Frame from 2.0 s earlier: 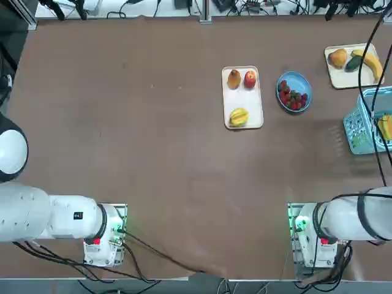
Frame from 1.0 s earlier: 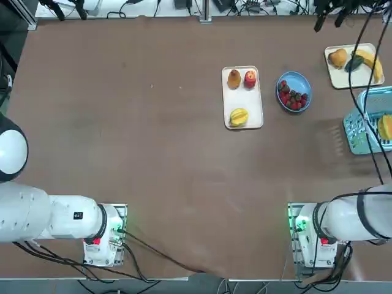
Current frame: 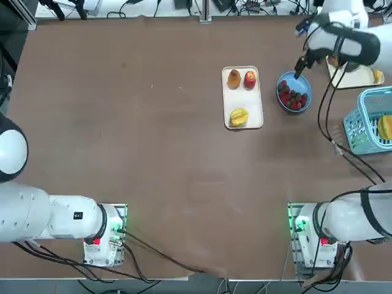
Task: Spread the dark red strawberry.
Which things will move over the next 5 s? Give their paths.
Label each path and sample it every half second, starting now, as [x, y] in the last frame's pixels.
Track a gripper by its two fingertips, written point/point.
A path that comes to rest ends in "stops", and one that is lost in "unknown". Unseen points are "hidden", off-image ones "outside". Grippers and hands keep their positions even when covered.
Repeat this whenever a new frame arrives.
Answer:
dark red strawberry: [298, 96] [298, 96] [298, 96] [298, 96] [298, 96] [298, 96] [298, 97] [298, 97] [298, 97] [299, 96] [302, 89]
right gripper: [296, 78]/[299, 70] [296, 86]/[300, 78] [297, 93]/[300, 86] [298, 101]/[301, 94] [297, 102]/[300, 95] [297, 102]/[300, 96] [297, 101]/[300, 96] [297, 100]/[299, 96] [297, 100]/[299, 96] [298, 99]/[300, 96] [301, 92]/[302, 88]

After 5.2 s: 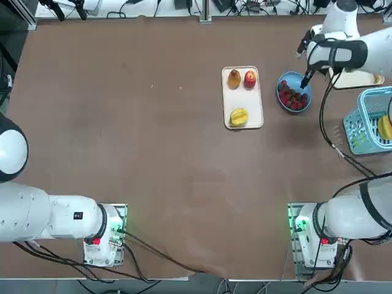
right gripper: [302, 88]/[304, 85] [300, 87]/[302, 84] [299, 87]/[301, 83] [295, 81]/[297, 76] [290, 78]/[293, 71] [282, 88]/[286, 82] [283, 92]/[286, 86] [285, 94]/[288, 87] stops

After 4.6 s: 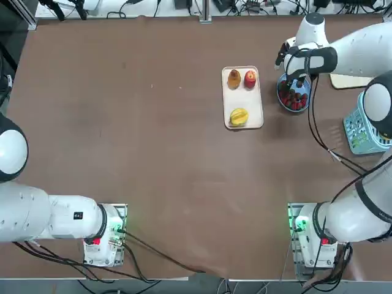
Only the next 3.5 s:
dark red strawberry: [286, 90] [286, 90] [287, 90] [290, 82] stops
right gripper: [284, 93]/[287, 89] [285, 93]/[287, 89] [285, 93]/[287, 89] [289, 85]/[291, 81] [290, 81]/[293, 77] [298, 67]/[305, 63] [309, 48]/[321, 43] [320, 29]/[337, 24]

